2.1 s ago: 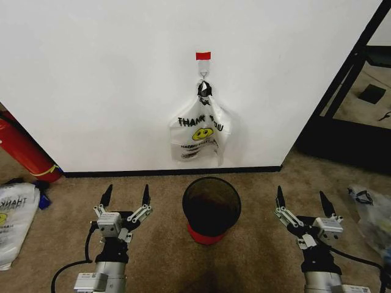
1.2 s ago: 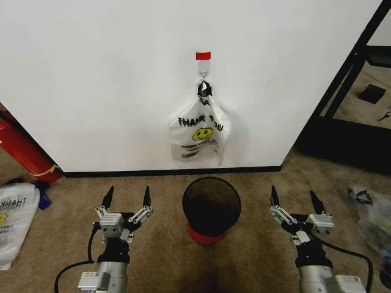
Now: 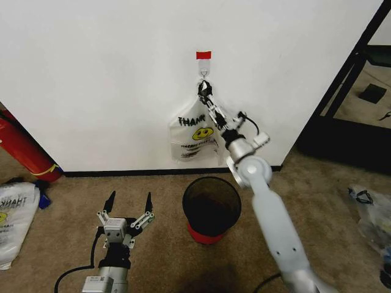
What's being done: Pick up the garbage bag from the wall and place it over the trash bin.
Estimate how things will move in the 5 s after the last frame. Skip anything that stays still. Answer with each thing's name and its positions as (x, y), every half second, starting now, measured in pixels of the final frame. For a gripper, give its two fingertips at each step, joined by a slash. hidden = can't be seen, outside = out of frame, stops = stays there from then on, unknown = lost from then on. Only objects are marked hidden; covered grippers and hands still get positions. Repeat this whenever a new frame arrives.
translucent garbage bag with blue tape: (201, 128) (201, 128) (201, 128) (202, 128) (205, 125) (210, 126) (212, 131) (216, 138) (216, 147) (215, 153) (212, 159)
robot's right gripper: (214, 109)/(206, 97) (207, 103)/(202, 94) (207, 101)/(206, 99) (207, 104)/(207, 104) (214, 133)/(214, 133) (220, 155)/(219, 155) (223, 176)/(223, 176) (230, 188)/(230, 188) (224, 207)/(224, 207) (225, 224)/(225, 224) (224, 236)/(224, 236)

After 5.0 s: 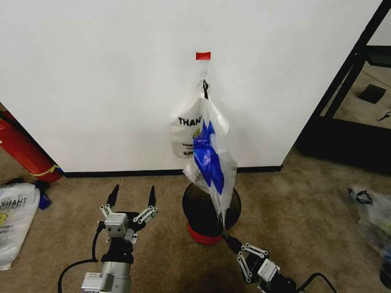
translucent garbage bag with blue tape: (212, 159) (215, 166) (215, 165) (213, 164) (213, 163) (213, 162) (212, 161) (208, 158) (207, 157) (214, 154) (212, 152)
robot's left gripper: (119, 186)/(152, 187) (119, 186)/(152, 187) (142, 181)/(168, 179) (176, 160)/(198, 160) (188, 158)/(209, 157) (197, 155)/(209, 155) (202, 155)/(203, 155) (199, 146)/(199, 146) (195, 145)/(195, 145) stops
robot's right gripper: (224, 236)/(224, 236) (220, 245)/(220, 245) (221, 240)/(221, 240) (220, 240)/(220, 240) (222, 238)/(222, 238) (223, 237)/(223, 237) (223, 235)/(223, 235) (232, 221)/(228, 226) (254, 203)/(236, 218) (267, 179)/(243, 199) (256, 202)/(237, 226)

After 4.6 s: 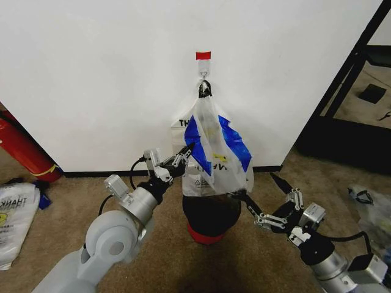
translucent garbage bag with blue tape: (215, 154) (211, 152) (207, 150) (203, 148) (205, 147) (207, 147) (210, 147) (216, 152) (216, 157) (216, 164) (216, 184)
robot's left gripper: (193, 145)/(193, 145) (192, 146)/(192, 146) (194, 147)/(194, 147) (193, 148)/(193, 148) (191, 146)/(191, 146) (190, 147)/(190, 147) (188, 147)/(189, 147) (182, 154)/(182, 154) (181, 162)/(181, 162) (181, 168)/(181, 168) (181, 180)/(181, 180)
robot's right gripper: (268, 176)/(245, 192) (256, 203)/(239, 231) (286, 163)/(260, 174) (243, 151)/(225, 156) (226, 159)/(213, 161) (221, 158)/(217, 159) (227, 157)/(227, 157) (253, 162)/(253, 162) (250, 174)/(250, 174) (252, 183)/(252, 184) (256, 193)/(256, 193)

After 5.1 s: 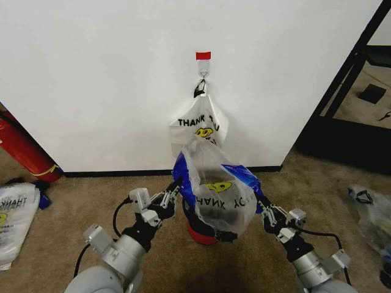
translucent garbage bag with blue tape: (216, 188) (210, 185) (207, 191) (211, 198) (212, 198) (211, 204) (211, 207) (208, 204) (208, 202) (208, 202) (210, 205)
robot's left gripper: (181, 177)/(181, 177) (177, 175)/(177, 175) (172, 179)/(173, 179) (179, 193)/(179, 193) (172, 202)/(172, 202) (170, 216)/(170, 216) (170, 220)/(170, 220) (168, 216)/(168, 216) (164, 212)/(165, 212) (166, 216)/(166, 216) (160, 218)/(168, 217)
robot's right gripper: (255, 190)/(255, 190) (238, 176)/(238, 176) (223, 195)/(223, 195) (246, 201)/(246, 201) (254, 204)/(254, 204) (251, 211)/(251, 211) (252, 210)/(251, 210) (245, 205)/(245, 205) (243, 200)/(242, 200) (244, 202)/(244, 202) (254, 206)/(247, 207)

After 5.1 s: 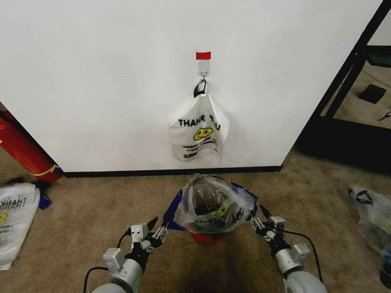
robot's left gripper: (158, 218)/(169, 218) (153, 216)/(175, 215) (154, 215)/(177, 215) (154, 213)/(177, 213) (155, 213)/(178, 214) (155, 200)/(178, 202) (161, 186)/(182, 189) (189, 166)/(207, 175) (195, 171)/(210, 183) (192, 173)/(205, 183) (194, 185)/(199, 189)
robot's right gripper: (259, 207)/(249, 207) (275, 209)/(256, 212) (274, 210)/(261, 213) (259, 208)/(248, 219) (269, 206)/(262, 219) (271, 179)/(255, 188) (266, 168)/(250, 176) (284, 174)/(268, 181) (289, 179)/(273, 186) (284, 181)/(268, 189) (284, 184)/(268, 192)

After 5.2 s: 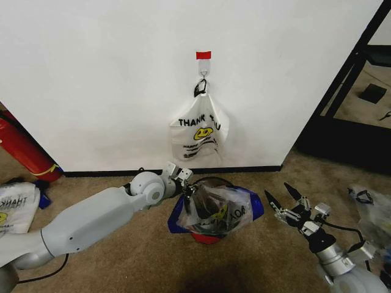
translucent garbage bag with blue tape: (214, 209) (211, 208) (191, 201) (187, 206) (191, 203) stops
black mesh trash bin with red base: (213, 209) (209, 206) (186, 201) (182, 207) (186, 207) (190, 204) stops
robot's left gripper: (195, 187)/(197, 188) (191, 186)/(191, 186) (161, 193)/(161, 193) (157, 204)/(157, 204) (163, 201)/(164, 201) (165, 200)/(165, 200) (166, 200)/(174, 195) (150, 191)/(171, 183) (153, 180)/(179, 180) (155, 179)/(181, 179) (157, 180)/(182, 181)
robot's right gripper: (283, 184)/(267, 192) (284, 187)/(268, 194) (284, 186)/(267, 190) (282, 191)/(264, 196) (282, 193)/(264, 198) (281, 195)/(263, 200) (280, 195)/(261, 201) (281, 188)/(260, 191) (281, 178)/(256, 174) (225, 184)/(203, 181) (224, 195)/(202, 190)

